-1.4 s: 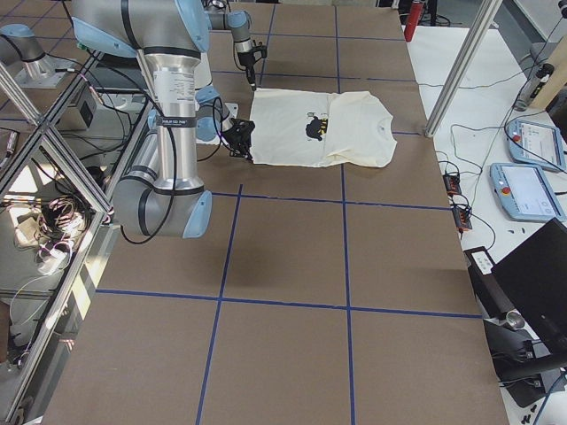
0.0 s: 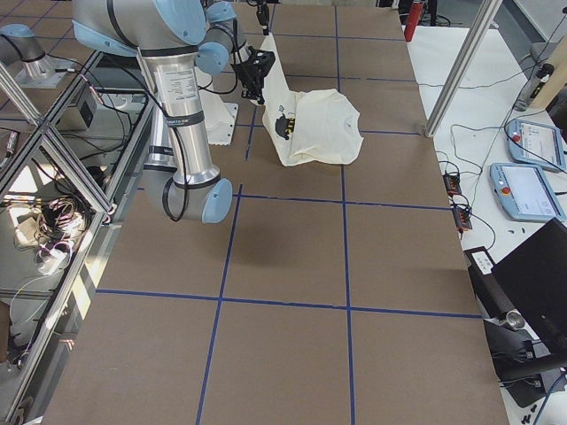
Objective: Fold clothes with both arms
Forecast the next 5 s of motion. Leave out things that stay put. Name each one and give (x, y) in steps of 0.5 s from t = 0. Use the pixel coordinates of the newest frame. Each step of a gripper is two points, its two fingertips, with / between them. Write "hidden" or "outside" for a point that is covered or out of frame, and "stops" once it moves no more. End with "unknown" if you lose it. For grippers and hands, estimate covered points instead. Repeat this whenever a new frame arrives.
cream T-shirt with black print: (310, 118) (314, 120) (319, 122) (323, 124) (324, 126) stops
robot's left gripper: (268, 37)/(268, 37) (297, 43)/(297, 43) (323, 54)/(323, 54) (339, 70)/(339, 71) (344, 83)/(344, 83) (344, 85)/(344, 85) (344, 83)/(344, 86) (324, 80)/(322, 88) (302, 87)/(300, 94) (295, 93)/(293, 98) (293, 95)/(291, 99)
robot's right gripper: (264, 104)/(264, 104) (303, 110)/(303, 110) (336, 124)/(336, 124) (352, 137)/(352, 137) (360, 150)/(360, 150) (363, 153)/(363, 153) (361, 154)/(360, 157) (360, 140)/(358, 153) stops

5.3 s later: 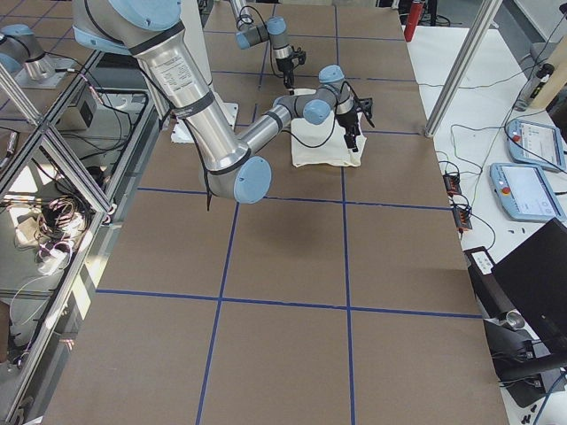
cream T-shirt with black print: (326, 128) (336, 118) (345, 107) (352, 101) (357, 101) stops
robot's left gripper: (293, 95)/(293, 95) (305, 84)/(305, 84) (349, 71)/(349, 72) (386, 73)/(386, 73) (382, 65)/(381, 71) (378, 59)/(375, 70) (377, 59)/(374, 70) stops
robot's right gripper: (358, 136)/(356, 152) (358, 136)/(356, 152) (357, 136)/(355, 151) (356, 132)/(354, 148) (353, 124)/(349, 139) (358, 113)/(352, 125) (354, 117)/(351, 124) (352, 120)/(348, 127) (349, 122)/(347, 127) stops

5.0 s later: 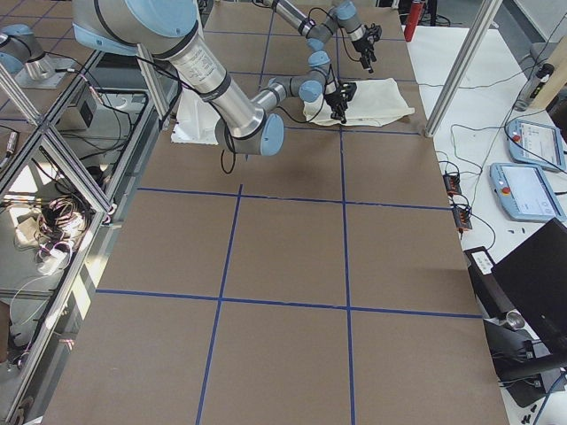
cream T-shirt with black print: (359, 103) (349, 113) (340, 122) (335, 127) (334, 127) (334, 127) (334, 127) (334, 127) (333, 128) (331, 130) (328, 131)
robot's left gripper: (375, 62)/(372, 73) (373, 64)/(370, 74) (372, 65)/(369, 75) (372, 66)/(368, 76) (370, 67)/(367, 77) (366, 72)/(363, 82) stops
robot's right gripper: (344, 123)/(344, 123) (325, 138)/(325, 138) (314, 146)/(314, 147) (310, 135)/(309, 145) (285, 128)/(290, 140) (279, 128)/(285, 137) (280, 132)/(282, 135) (277, 133)/(279, 136) (278, 135)/(278, 136) (280, 136)/(280, 136) (274, 146)/(274, 146)

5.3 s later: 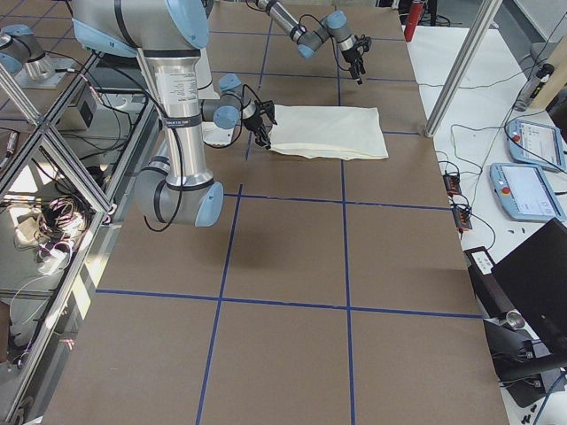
robot's left gripper: (364, 75)/(360, 84) (363, 76)/(360, 85) (357, 77)/(355, 85) (322, 79)/(323, 81) (289, 92)/(294, 92) (280, 102)/(285, 102) (277, 107)/(282, 107) stops
robot's right gripper: (270, 146)/(270, 148) (275, 132)/(275, 144) (282, 112)/(280, 130) (289, 108)/(281, 127) (293, 109)/(285, 128) stops

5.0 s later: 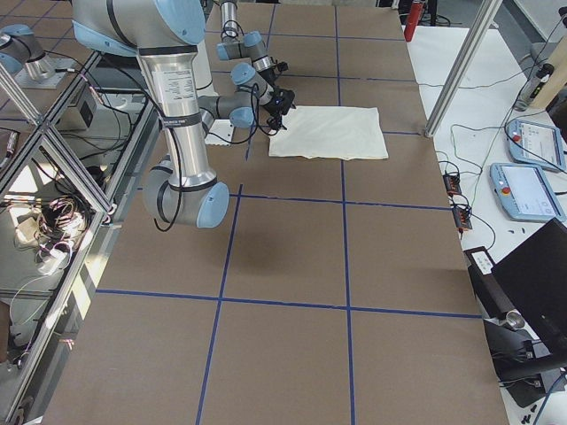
robot's right gripper: (294, 110)/(286, 129) (294, 112)/(286, 130) (287, 120)/(276, 135) (281, 133)/(271, 146) (281, 136)/(271, 149) stops

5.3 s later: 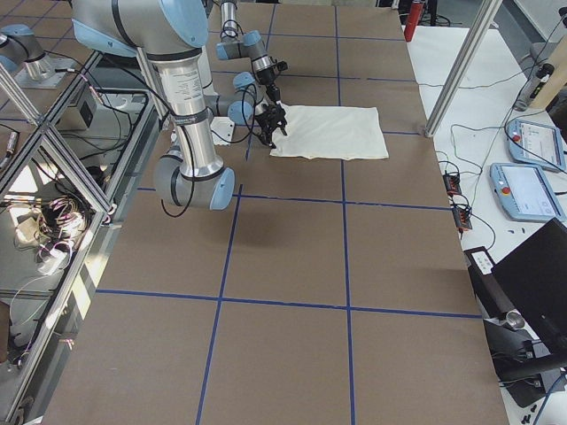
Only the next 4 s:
cream T-shirt with black print: (327, 133) (329, 132) (330, 131) (328, 129) (315, 124) (306, 121) (309, 123) (312, 124) (315, 126)
robot's left gripper: (280, 110)/(280, 110) (280, 110)/(280, 110) (280, 110)/(280, 110) (279, 100)/(279, 100) (270, 76)/(270, 76) (270, 75)/(270, 75) (288, 75)/(288, 75) (303, 79)/(303, 80) (315, 84)/(315, 84)
robot's right gripper: (286, 137)/(276, 148) (287, 135)/(279, 144) (284, 140)/(284, 141) (285, 128)/(284, 129) (270, 112)/(270, 113) (273, 109)/(272, 109) (290, 105)/(289, 106) (303, 111)/(303, 112) (313, 119)/(313, 119)

